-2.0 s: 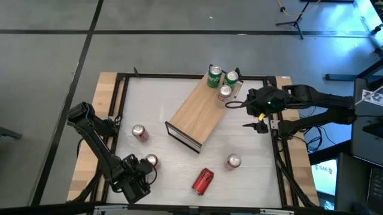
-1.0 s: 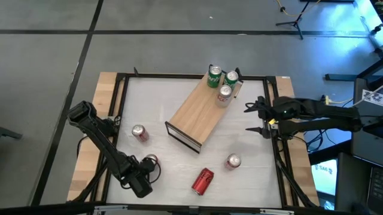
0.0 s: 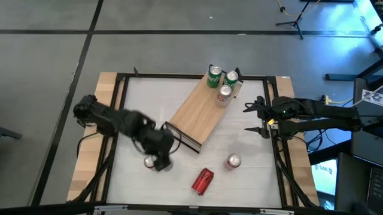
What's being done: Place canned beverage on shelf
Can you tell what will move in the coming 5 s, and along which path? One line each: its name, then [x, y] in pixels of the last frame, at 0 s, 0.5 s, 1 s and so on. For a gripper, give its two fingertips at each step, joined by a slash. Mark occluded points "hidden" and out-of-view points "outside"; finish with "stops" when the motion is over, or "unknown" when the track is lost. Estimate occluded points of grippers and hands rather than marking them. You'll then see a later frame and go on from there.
silver Diet Coke can: [165, 162] [181, 125] [191, 103] [192, 105] stops
robot's left gripper: [160, 152]/[166, 162] [177, 113]/[182, 121] [189, 91]/[195, 99] [191, 94]/[196, 101] [188, 97]/[194, 106] stops

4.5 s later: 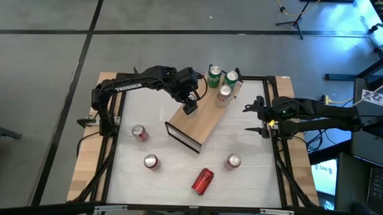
robot's left gripper: [189, 98]/[195, 108] [188, 97]/[195, 107] [188, 97]/[195, 107] [188, 97]/[195, 106] [188, 98]/[195, 107] [189, 97]/[197, 108] [190, 98]/[196, 111] [187, 95]/[193, 108] [176, 96]/[181, 113] [176, 103]/[181, 117] [183, 103]/[188, 117]

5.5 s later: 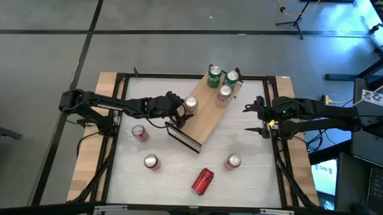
silver Diet Coke can: [191, 107] [190, 106] [191, 103] [199, 99] [205, 90] stops
robot's left gripper: [187, 101]/[194, 114] [189, 101]/[194, 112] [190, 99]/[195, 109] [198, 94]/[203, 104] [203, 86]/[208, 95] [203, 86]/[208, 95] [203, 86]/[208, 95] [203, 86]/[208, 96] [202, 85]/[208, 97] [201, 81]/[207, 94] [195, 85]/[201, 99]

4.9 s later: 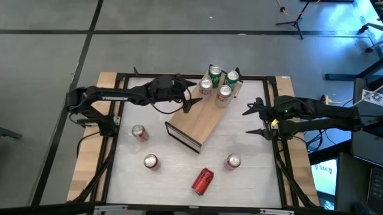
silver and red soda can: [232, 162] [232, 162] [232, 162] [232, 162] [232, 162] [232, 162] [232, 162] [232, 162] [232, 161] [232, 155] [235, 146]
robot's left gripper: [197, 84]/[202, 98] [190, 89]/[194, 105] [186, 99]/[190, 115] [187, 101]/[190, 118] [187, 101]/[190, 118] [187, 101]/[190, 118] [187, 101]/[190, 118] [187, 101]/[190, 118] [187, 102]/[190, 118] [187, 102]/[190, 118] [187, 106]/[189, 123]
robot's right gripper: [246, 132]/[242, 115] [244, 135]/[240, 120] [239, 150]/[233, 134] [235, 162]/[230, 145] [236, 168]/[232, 150] [237, 169]/[232, 152] [235, 170]/[230, 153] [234, 168]/[230, 155] [231, 166]/[231, 153] [229, 155]/[234, 145] [231, 147]/[240, 142]

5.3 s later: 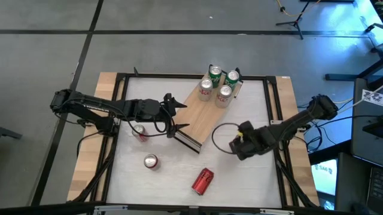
robot's right gripper: [235, 142]/[246, 137] [238, 136]/[250, 134] [238, 137]/[249, 135] [237, 137]/[249, 135] [236, 138]/[250, 135] [238, 141]/[252, 136] [243, 142]/[251, 129] [247, 146]/[245, 129] [252, 144]/[243, 131] [248, 145]/[239, 131] [247, 146]/[238, 132]

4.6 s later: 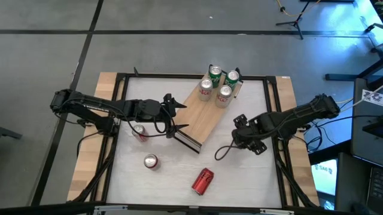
robot's right gripper: [248, 144]/[239, 130] [249, 146]/[240, 133] [247, 146]/[239, 135] [246, 146]/[241, 135] [240, 147]/[245, 136] [238, 146]/[246, 137] stops

